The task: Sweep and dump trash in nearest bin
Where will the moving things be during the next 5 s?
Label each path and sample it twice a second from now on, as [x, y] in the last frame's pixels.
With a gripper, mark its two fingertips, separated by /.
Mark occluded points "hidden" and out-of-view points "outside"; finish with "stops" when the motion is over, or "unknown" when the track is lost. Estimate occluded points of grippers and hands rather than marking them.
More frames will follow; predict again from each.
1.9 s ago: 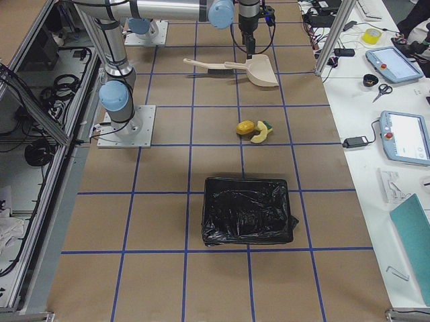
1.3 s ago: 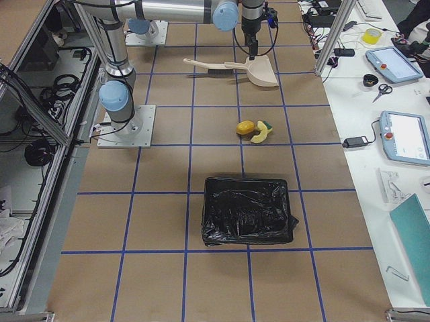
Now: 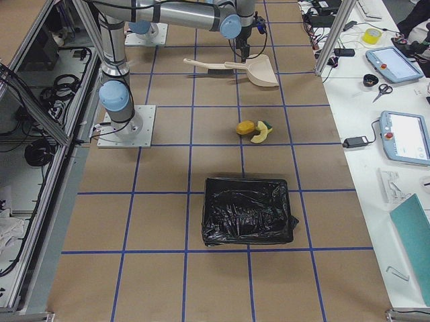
beige dustpan: [259, 70] [259, 70] [259, 70] [259, 70] [259, 70] [259, 70] [259, 68] [259, 66] [260, 68] [265, 82] [270, 95]
robot's left gripper: outside outside [218, 1]/[216, 10] [211, 14]/[208, 22] [207, 30]/[204, 39] [201, 39]/[197, 48] [200, 46]/[196, 56] [199, 53]/[194, 62] [197, 56]/[193, 66] [196, 60]/[192, 67] [194, 64]/[193, 66]
robot's right gripper: [238, 50]/[243, 62] [234, 57]/[239, 68] [234, 60]/[240, 70] [234, 63]/[239, 73] [234, 64]/[239, 73] [234, 64]/[238, 71] [233, 65]/[236, 71] [233, 67]/[235, 71] [237, 64]/[239, 68] [250, 71]/[253, 75] [255, 99]/[261, 103]

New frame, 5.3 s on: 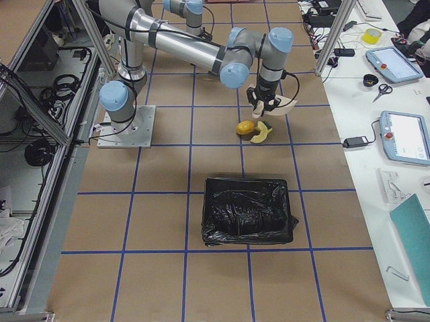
beige dustpan: [273, 103] [260, 124] [256, 137] [258, 145] [259, 153] [258, 151] [256, 149] stops
beige hand brush with black bristles: hidden [239, 52] [243, 60] [250, 74] [255, 87] [248, 93] [241, 100] [242, 106] [243, 112] [244, 115] [244, 117]
robot's left gripper: [196, 62]/[195, 65] [210, 54]/[210, 57] [228, 56]/[228, 60] [237, 75]/[238, 77] [234, 93]/[237, 95] [228, 104]/[231, 106] [221, 111]/[224, 113] [220, 117]/[223, 119] [229, 123]/[231, 126] [235, 126]/[236, 129] [232, 127]/[233, 130]
robot's right gripper: [254, 119]/[261, 122] [246, 145]/[254, 148] [250, 162]/[258, 164] [252, 170]/[261, 172] [250, 172]/[258, 174] [247, 170]/[255, 172] [248, 165]/[256, 168] stops

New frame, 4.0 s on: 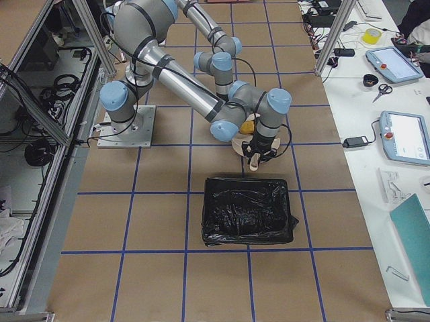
beige dustpan: [256, 148] [256, 147] [257, 146] [257, 145] [260, 145] [263, 145] [265, 147] stops
beige hand brush with black bristles: [243, 113] [244, 115] [245, 117] [245, 119] [258, 113] [271, 106] [277, 107] [279, 111] [279, 114] [275, 114] [271, 115]
orange-brown oval bread roll: [247, 127] hidden hidden hidden hidden [279, 142] [281, 142] [283, 144] [283, 142] hidden hidden
robot's left gripper: [229, 124]/[231, 127] [235, 126]/[236, 129] [232, 128]/[233, 130] [229, 125]/[229, 127] [246, 112]/[248, 114] [255, 111]/[257, 113] [259, 116]/[261, 118] [261, 118]/[262, 120] [261, 120]/[263, 122] [251, 128]/[252, 131] [244, 130]/[244, 132]
robot's right gripper: [249, 163]/[256, 165] [249, 163]/[257, 165] [249, 164]/[257, 166] [250, 162]/[257, 164] [254, 164]/[261, 166] [258, 164]/[265, 165] [262, 166]/[269, 167] stops

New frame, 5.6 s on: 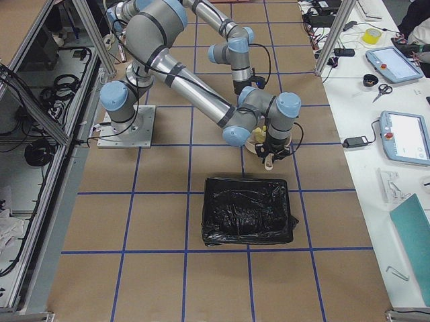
beige dustpan: [268, 144] [268, 144] [268, 141] [269, 139] [271, 135] [272, 132] [271, 134] [267, 144] [263, 154] [255, 179] [247, 205]
beige hand brush with black bristles: [266, 115] [265, 112] [262, 110] [261, 105] [266, 94] [272, 83] [267, 73] [248, 67] [229, 60] [221, 62] [213, 64]
orange-brown oval bread roll: hidden hidden hidden hidden hidden hidden [281, 137] [277, 147] [274, 158] [267, 181] [260, 206]
pale curved croissant: [261, 135] [261, 135] [261, 134] [261, 133] [262, 131] [262, 130] [260, 134] [254, 143] [249, 153] [239, 176] [228, 201]
yellow and green sponge: [263, 129] [262, 128] [261, 128] [260, 127] [259, 126] [257, 124] [254, 128] [249, 138] [244, 148] [235, 171] [226, 196]
robot's left gripper: [248, 119]/[249, 121] [247, 115]/[249, 117] [241, 114]/[244, 115] [237, 117]/[240, 118] [239, 112]/[243, 112] [249, 91]/[253, 92] [252, 69]/[254, 71] [233, 56]/[233, 59] [208, 53]/[208, 56] [198, 55]/[197, 58] [195, 59]/[194, 62]
robot's right gripper: [263, 163]/[271, 164] [263, 162]/[271, 163] [263, 162]/[270, 163] [262, 158]/[269, 159] [260, 156]/[267, 157] [261, 153]/[269, 155] [263, 153]/[271, 155] [261, 166]/[269, 168] [253, 184]/[262, 185] [240, 214]/[250, 216] [234, 238]/[245, 240]

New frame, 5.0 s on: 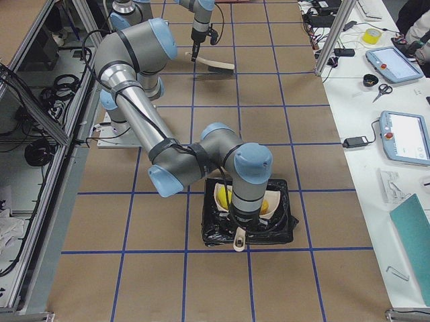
beige dustpan: [247, 206] [244, 211] [241, 216] [241, 220] [242, 221] [244, 220] [247, 222] [250, 225] [253, 209] [256, 192] [265, 164]
orange-brown oval bread roll: [259, 207] hidden hidden hidden hidden hidden hidden hidden hidden [253, 199] [253, 199]
yellow and green sponge: [226, 197] [226, 198] [226, 200] [227, 201] [229, 202] [232, 205] [236, 209] [239, 213] [239, 217] [240, 220] [240, 222]
robot's left gripper: [195, 59]/[194, 62] [193, 60]/[193, 63] [194, 58]/[193, 61] [194, 60]/[193, 63] [193, 61]/[192, 64] [199, 55]/[196, 64] [217, 36]/[216, 47] [235, 7]/[236, 16] outside outside outside
robot's right gripper: [234, 238]/[245, 240] [230, 247]/[241, 250] [226, 246]/[237, 249] [228, 242]/[239, 245] [225, 243]/[237, 247] [228, 234]/[239, 239] [228, 232]/[240, 237] [228, 234]/[240, 239] [231, 231]/[243, 235] [235, 218]/[247, 222] [247, 170]/[257, 173]

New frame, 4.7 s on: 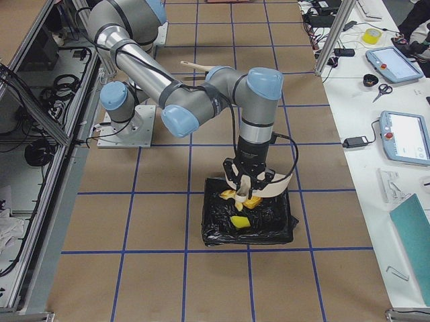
beige dustpan: [258, 184] [271, 147] [283, 109] [291, 78] [280, 71] [270, 64] [266, 66] [262, 67] stops
robot's right gripper: [238, 199]/[248, 203] [257, 144]/[266, 147] [265, 100]/[271, 104] [264, 77]/[268, 82] [256, 62]/[258, 66] [244, 59]/[245, 63] [238, 63]/[238, 66] stops

